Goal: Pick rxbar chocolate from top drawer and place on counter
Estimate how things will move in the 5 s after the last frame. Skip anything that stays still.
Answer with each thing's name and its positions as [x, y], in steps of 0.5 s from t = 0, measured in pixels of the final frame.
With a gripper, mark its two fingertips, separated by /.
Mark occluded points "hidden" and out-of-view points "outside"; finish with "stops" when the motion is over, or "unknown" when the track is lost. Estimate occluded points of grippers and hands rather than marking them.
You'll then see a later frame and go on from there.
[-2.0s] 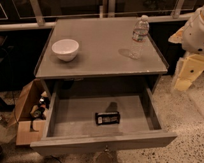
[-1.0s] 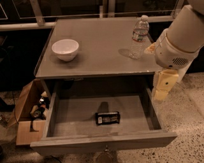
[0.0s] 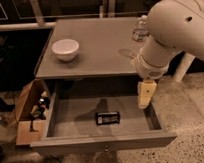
robot gripper with yellow fingers: [142, 107]/[131, 62] [139, 110]/[128, 66] [131, 118]/[121, 78] [130, 120]/[119, 80] [125, 124]/[115, 86] [121, 127]/[113, 91] [119, 128]/[111, 93] [115, 128]/[108, 95] [113, 127]/[107, 97] [112, 125]/[108, 102] [113, 127]/[107, 98]

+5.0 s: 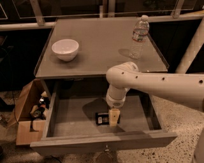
black rxbar chocolate bar: [108, 118] [108, 118] [108, 118] [108, 118] [108, 118] [107, 116] [106, 113] [108, 110] [111, 108] [113, 104] [115, 99]
robot gripper with yellow fingers: [113, 127]/[107, 98] [113, 130]/[107, 100] [112, 131]/[108, 102] [111, 130]/[109, 105] [111, 127]/[109, 108] [110, 122]/[109, 108] [110, 117]/[110, 107] [113, 115]/[112, 105] [115, 113]/[113, 103] [117, 110]/[116, 99] [120, 105]/[118, 94]

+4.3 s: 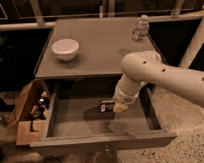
black rxbar chocolate bar: [112, 106] [114, 101] [116, 95] [119, 90] [121, 84] [123, 80] [118, 78] [112, 74] [107, 71] [107, 67] [106, 64]
robot gripper with yellow fingers: [117, 111]/[115, 101] [119, 107]/[117, 96] [121, 102]/[120, 91] [123, 97]/[122, 85] [126, 93]/[125, 80] [128, 90]/[127, 76] [122, 86]/[122, 73] [115, 80]/[115, 69] [111, 76]/[112, 66] [110, 72]/[111, 62] [110, 68]/[110, 59]

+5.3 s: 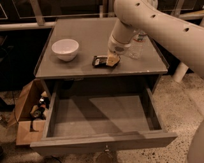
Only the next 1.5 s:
black rxbar chocolate bar: [106, 61] [106, 63] [105, 65] [105, 66]
robot gripper with yellow fingers: [109, 66]/[110, 56] [109, 67]/[110, 57] [109, 69]/[109, 57] [109, 71]/[109, 58]

